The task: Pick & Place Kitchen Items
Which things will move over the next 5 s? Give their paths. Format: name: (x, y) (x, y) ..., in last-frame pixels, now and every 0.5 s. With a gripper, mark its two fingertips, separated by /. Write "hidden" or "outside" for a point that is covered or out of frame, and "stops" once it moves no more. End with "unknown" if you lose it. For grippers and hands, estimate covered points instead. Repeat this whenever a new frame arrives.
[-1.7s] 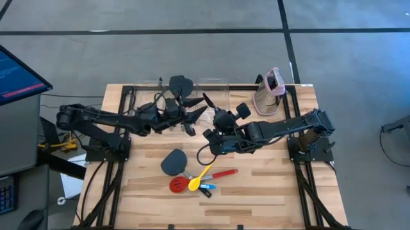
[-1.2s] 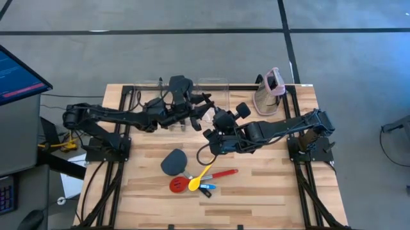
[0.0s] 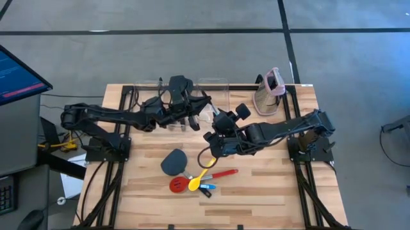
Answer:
silver table knife: (211, 105) (190, 97) (168, 90) (153, 94) (142, 100) (143, 107) (144, 107) (145, 108) stops
robot's left gripper: (211, 97)/(211, 97) (194, 84)/(194, 84) (171, 83)/(171, 83) (157, 81)/(157, 81) (151, 92)/(151, 92) (150, 97)/(150, 97) (153, 96)/(153, 96) (153, 94)/(153, 94) (157, 94)/(158, 95) (159, 87)/(159, 87) (158, 103)/(158, 103)
robot's right gripper: (214, 112)/(218, 109) (218, 118)/(223, 111) (237, 122)/(238, 121) (247, 121)/(247, 121) (247, 121)/(247, 121) (247, 121)/(247, 121) (247, 121)/(247, 121) (247, 122)/(247, 122) (247, 122)/(247, 122) (246, 122)/(246, 122) (242, 125)/(242, 125)

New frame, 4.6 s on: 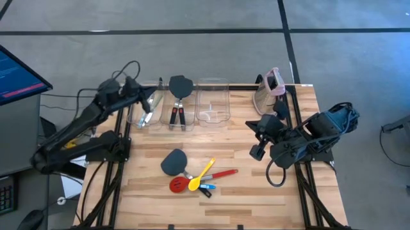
robot's left gripper: (157, 88)/(157, 88) (159, 106)/(159, 106) (165, 120)/(165, 120) (163, 134)/(163, 134) (162, 144)/(162, 144) (162, 145)/(162, 145) (155, 144)/(155, 144) stops
robot's right gripper: (246, 122)/(246, 122) (240, 125)/(240, 125) (237, 125)/(237, 125) (227, 134)/(227, 134) (207, 160)/(207, 160) (203, 161)/(203, 161) (205, 167)/(205, 167) (209, 169)/(209, 169) (204, 167)/(204, 167) (207, 170)/(204, 163) (208, 169)/(206, 163)

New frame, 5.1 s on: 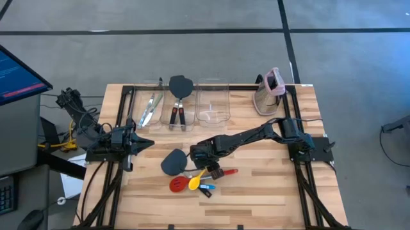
yellow spoon: (201, 174) (197, 169) (193, 165) (194, 145) (201, 105) (205, 84) (204, 93) (210, 93) (211, 104) (210, 106) (209, 108)
red slotted spoon: (202, 179) (201, 175) (199, 172) stops
robot's right gripper: (208, 168)/(206, 163) (209, 166)/(207, 162) (209, 164)/(208, 162) (198, 153)/(197, 151) (200, 112)/(201, 110) (206, 96)/(208, 95) (210, 104)/(211, 103) (214, 104)/(216, 103) (216, 114)/(218, 113) (215, 114)/(217, 113) (213, 114)/(219, 110)

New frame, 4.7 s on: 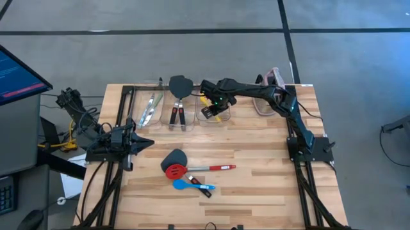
robot's right gripper: (214, 115)/(218, 113) (211, 109)/(216, 105) (210, 106)/(211, 105) (205, 126)/(205, 126) (202, 146)/(202, 145) (193, 153)/(193, 153) (194, 152)/(194, 152) (198, 152)/(198, 152) (205, 176)/(205, 176) (203, 187)/(203, 187) (204, 185)/(204, 185)

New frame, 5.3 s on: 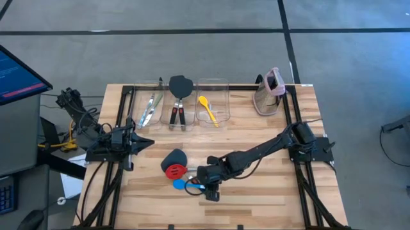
blue spoon: (193, 185) (193, 185) (193, 188) (193, 190) (193, 188) (193, 187) (193, 181) (195, 154) (206, 117) (213, 95) (212, 93)
robot's right gripper: (205, 187)/(205, 182) (207, 187)/(208, 177) (208, 190)/(209, 183) (209, 192)/(209, 185) (210, 189)/(211, 182) (208, 188)/(208, 186) (208, 183)/(208, 181) (211, 157)/(212, 155) (219, 121)/(220, 119) (218, 110)/(219, 110) (217, 106)/(218, 105)

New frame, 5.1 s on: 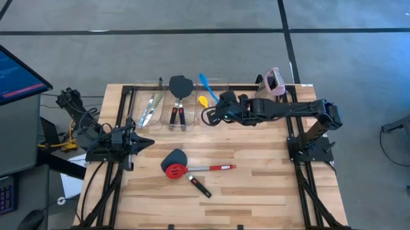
blue spoon: (212, 93) (214, 92) (218, 99) (214, 106) (213, 109) stops
robot's left gripper: (154, 141)/(154, 142) (154, 140)/(154, 140) (154, 136)/(154, 136) (155, 133)/(155, 133) (156, 135)/(156, 135) (156, 134)/(156, 135) (156, 135)/(156, 135) (156, 135)/(156, 135) (157, 142)/(157, 142) (161, 153)/(161, 153) (166, 158)/(166, 158)
robot's right gripper: (217, 105)/(219, 104) (218, 102)/(220, 101) (222, 107)/(223, 106) (218, 112)/(219, 111) (214, 114)/(218, 113) (202, 103)/(209, 99) (196, 121)/(197, 116) (199, 142)/(199, 138) (200, 156)/(201, 153) (202, 167)/(202, 164) (204, 163)/(204, 161)

